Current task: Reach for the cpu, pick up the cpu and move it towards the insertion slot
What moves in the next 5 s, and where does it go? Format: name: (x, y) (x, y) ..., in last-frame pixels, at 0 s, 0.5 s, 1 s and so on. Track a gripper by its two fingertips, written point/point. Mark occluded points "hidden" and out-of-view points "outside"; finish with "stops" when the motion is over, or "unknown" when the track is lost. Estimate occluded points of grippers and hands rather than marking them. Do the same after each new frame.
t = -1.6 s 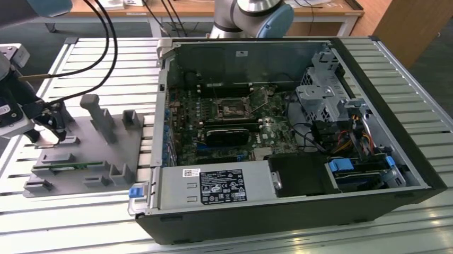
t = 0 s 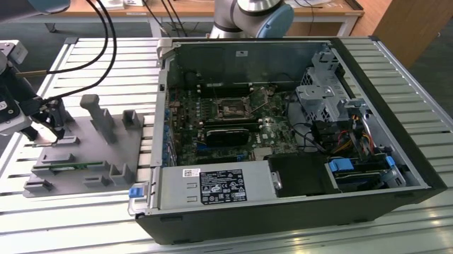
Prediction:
silver square CPU: (45, 136) (44, 135) (43, 134) (42, 134) (42, 133) (41, 132) (40, 131) (38, 129) (35, 126) (33, 124) (31, 123)
gripper: (62, 134)/(39, 135) (62, 133)/(38, 134) (61, 132)/(38, 134) (60, 131)/(37, 133) (60, 131)/(36, 133) (59, 130)/(36, 132) (58, 129)/(34, 131) (56, 127)/(32, 129) (54, 124)/(29, 126) (52, 122)/(28, 124) (51, 120)/(26, 122)

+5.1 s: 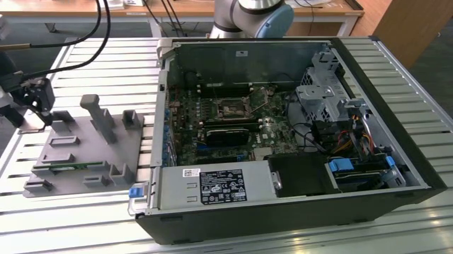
silver square CPU: (31, 123) (30, 121) (29, 120) (28, 119) (27, 118) (26, 117) (24, 115) (21, 113) (18, 110) (15, 107) (13, 104)
gripper: (51, 120)/(26, 122) (50, 119)/(25, 121) (49, 118)/(23, 119) (48, 116)/(22, 118) (47, 115)/(21, 117) (46, 115)/(20, 117) (44, 114)/(18, 115) (42, 111)/(15, 113) (39, 107)/(12, 109) (36, 104)/(8, 106) (33, 101)/(5, 103)

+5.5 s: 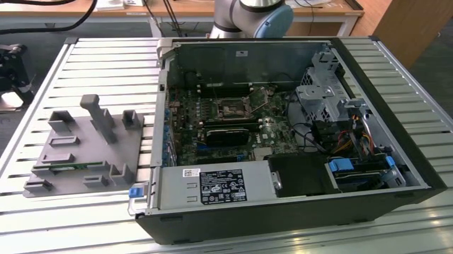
silver square CPU: (9, 101) (6, 98) (4, 95) (1, 92) (1, 88) (0, 85) (0, 83) hidden hidden hidden hidden
gripper: (30, 98)/(2, 100) (28, 96)/outside (26, 93)/outside (23, 89)/outside (20, 86)/outside (17, 83)/outside (14, 80)/outside (10, 76)/outside (2, 67)/outside outside outside

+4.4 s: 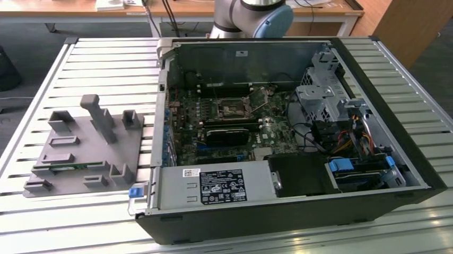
silver square CPU: hidden hidden hidden hidden hidden hidden hidden hidden (6, 15) (19, 18) (43, 22)
gripper: outside outside outside outside outside outside outside (4, 10)/outside (25, 13)/outside (46, 17)/(10, 18) (67, 20)/(33, 21)

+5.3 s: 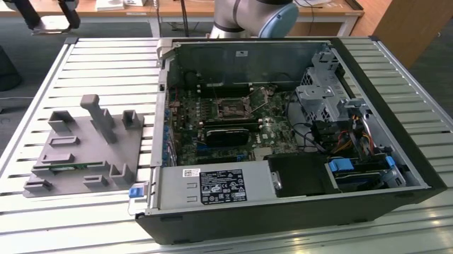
silver square CPU: (53, 23) (73, 27) (91, 30) (109, 32) (127, 35) (147, 37) (161, 39) (175, 41) (188, 41) (201, 42) (214, 43)
gripper: (79, 22)/(45, 23) (97, 25)/(65, 26) (115, 28)/(84, 29) (131, 30)/(101, 31) (148, 33)/(119, 34) (163, 35)/(136, 36) (177, 37)/(150, 38) (190, 39)/(164, 40) (203, 40)/(178, 41) (215, 40)/(191, 41) (227, 41)/(203, 42)

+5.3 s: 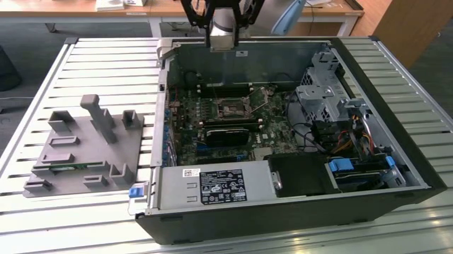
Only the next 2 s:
silver square CPU: (222, 44) (229, 44) (236, 44) (243, 44) (248, 44)
gripper: (234, 41)/(210, 42) (246, 42)/(222, 43) (256, 42)/(233, 43) (260, 43)/(237, 44) (260, 43)/(237, 44)

